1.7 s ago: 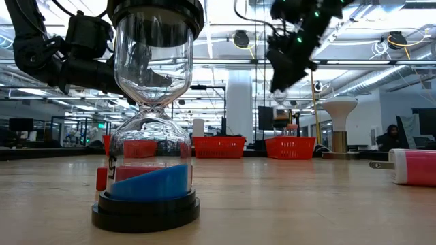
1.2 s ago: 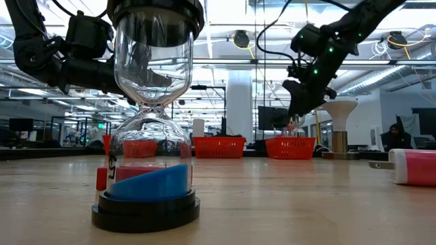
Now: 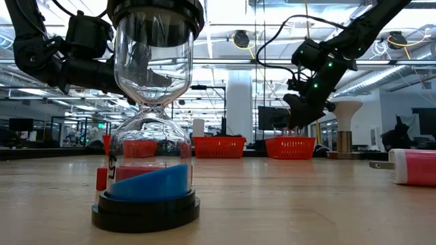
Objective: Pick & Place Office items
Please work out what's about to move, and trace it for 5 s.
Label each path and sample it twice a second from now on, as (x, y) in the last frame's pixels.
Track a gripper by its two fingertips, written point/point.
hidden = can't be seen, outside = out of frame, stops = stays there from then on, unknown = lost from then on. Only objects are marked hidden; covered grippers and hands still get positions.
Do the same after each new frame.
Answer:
red flash drive: (132, 178) (132, 178) (132, 178) (132, 178) (132, 178) (132, 178) (132, 178) (134, 177) (165, 136) (196, 95) (210, 117)
robot's left gripper: (178, 92)/(178, 92) (178, 92)/(178, 92) (178, 92)/(178, 92) (178, 92)/(178, 92) (180, 88)/(180, 87) (174, 100)/(174, 100) (136, 134)/(125, 123) (143, 177)/(120, 189) (146, 144)/(140, 146) (188, 98)/(192, 98) (208, 119)/(211, 119)
robot's right gripper: (288, 128)/(298, 128) (289, 127)/(299, 126) (285, 124)/(296, 122) (282, 96)/(292, 96) (285, 108)/(285, 108) (286, 107)/(286, 107) (285, 105)/(285, 105) (284, 99)/(284, 99) stops

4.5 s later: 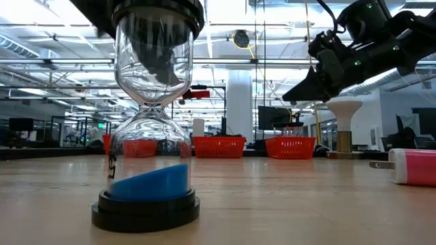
red flash drive: (196, 95) (210, 117) (223, 131) (221, 138) hidden hidden hidden hidden hidden hidden hidden
pink and white charger plug: (411, 167) (411, 167) (411, 167) (411, 167) (411, 167) (411, 167) (411, 167) (411, 167) (411, 167) (411, 167) (370, 157)
robot's left gripper: (188, 98)/(192, 98) (208, 119)/(211, 119) (217, 134)/(219, 134) (214, 140)/(216, 140) (214, 140)/(217, 141) (198, 119)/(199, 118) (192, 98)/(192, 98) (191, 89)/(191, 89) stops
robot's right gripper: (282, 97)/(282, 97) (283, 98)/(283, 98) (283, 99)/(283, 99) (283, 99)/(283, 99) (283, 99)/(283, 99) (284, 100)/(284, 100) (289, 104)/(289, 104) (326, 114)/(326, 115) (417, 117)/(409, 127) outside/(433, 159) (422, 175)/(409, 170)

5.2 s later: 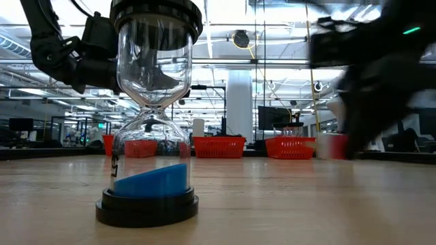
pink and white charger plug: (331, 146) (215, 110) (214, 108) (211, 106) (208, 103) (197, 99) (163, 109) (132, 112) (125, 123) (126, 135) hidden
robot's left gripper: (191, 93)/(191, 91) (186, 116)/(190, 100) (204, 112)/(215, 87) (218, 118)/(226, 102) (209, 113)/(218, 98) (211, 110)/(219, 94) (191, 108)/(196, 99) (125, 116)/(132, 113) (129, 137)/(136, 135) (127, 144)/(134, 143) (125, 144)/(132, 144)
robot's right gripper: (351, 157)/(346, 152) (218, 118)/(222, 116) (216, 116)/(219, 113) (215, 114)/(219, 111) (210, 108)/(214, 105) (206, 104)/(209, 102) (210, 110)/(217, 105) (213, 115)/(214, 114) stops

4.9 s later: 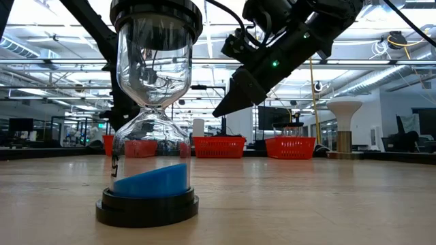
hourglass with blue sand: (152, 112) (152, 112) (152, 112) (152, 112) (152, 112) (152, 112) (152, 112) (152, 112) (152, 112) (162, 110) (195, 111)
robot's left gripper: (125, 144)/(133, 144) (126, 131)/(131, 132) (124, 142)/(128, 142) (120, 141)/(125, 142) (119, 138)/(122, 138) (157, 117)/(157, 117) (147, 104)/(147, 104) (114, 99)/(111, 94) (101, 107)/(54, 53) (169, 101)/(167, 45) (226, 79)/(238, 51)
robot's right gripper: (213, 115)/(213, 115) (213, 115)/(213, 115) (213, 115)/(213, 115) (213, 115)/(213, 115) (213, 115)/(213, 115) (220, 127)/(220, 127) (242, 110)/(242, 110) (255, 92)/(255, 92) (254, 82)/(254, 82) (253, 79)/(253, 79) (260, 90)/(260, 90)

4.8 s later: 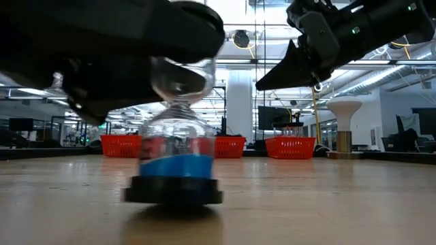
hourglass with blue sand: (179, 107) (228, 119) (276, 132) (289, 139) (285, 140) stops
robot's left gripper: (205, 78)/(213, 39) (269, 82)/(281, 67) (289, 113)/(297, 108) (290, 130)/(299, 126) (272, 119)/(284, 114) (206, 114)/(209, 111) (185, 120)/(186, 119) stops
robot's right gripper: (257, 86)/(257, 86) (274, 61)/(274, 61) (289, 49)/(289, 49) (292, 63)/(292, 63) (289, 63)/(289, 63) (279, 94)/(280, 94) (286, 108)/(285, 109) (287, 119)/(277, 119) (287, 120)/(275, 118) (288, 125)/(275, 122) (286, 125)/(277, 123)

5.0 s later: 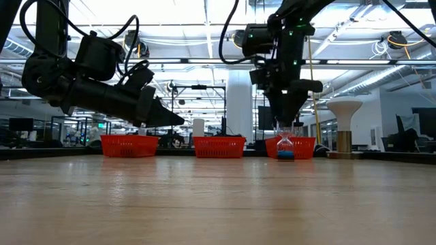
hourglass with blue sand: (285, 139) (284, 135) (283, 131) (281, 127) (282, 136) stops
robot's left gripper: (184, 122)/(185, 121) (184, 122)/(185, 121) (184, 122)/(185, 121) (184, 123)/(185, 122) (184, 123)/(185, 122) (184, 122)/(185, 122) (182, 116)/(183, 115) (168, 93)/(168, 91) (159, 87)/(159, 87) (146, 72)/(146, 72) (128, 76)/(128, 76)
robot's right gripper: (286, 127)/(277, 124) (278, 104)/(269, 101) (282, 111)/(274, 108) (282, 118)/(273, 115) (284, 122)/(275, 119) (281, 124)/(271, 118) (263, 101)/(263, 100) (272, 88)/(272, 88) (292, 68)/(292, 68) (313, 74)/(313, 74) (326, 70)/(326, 70)

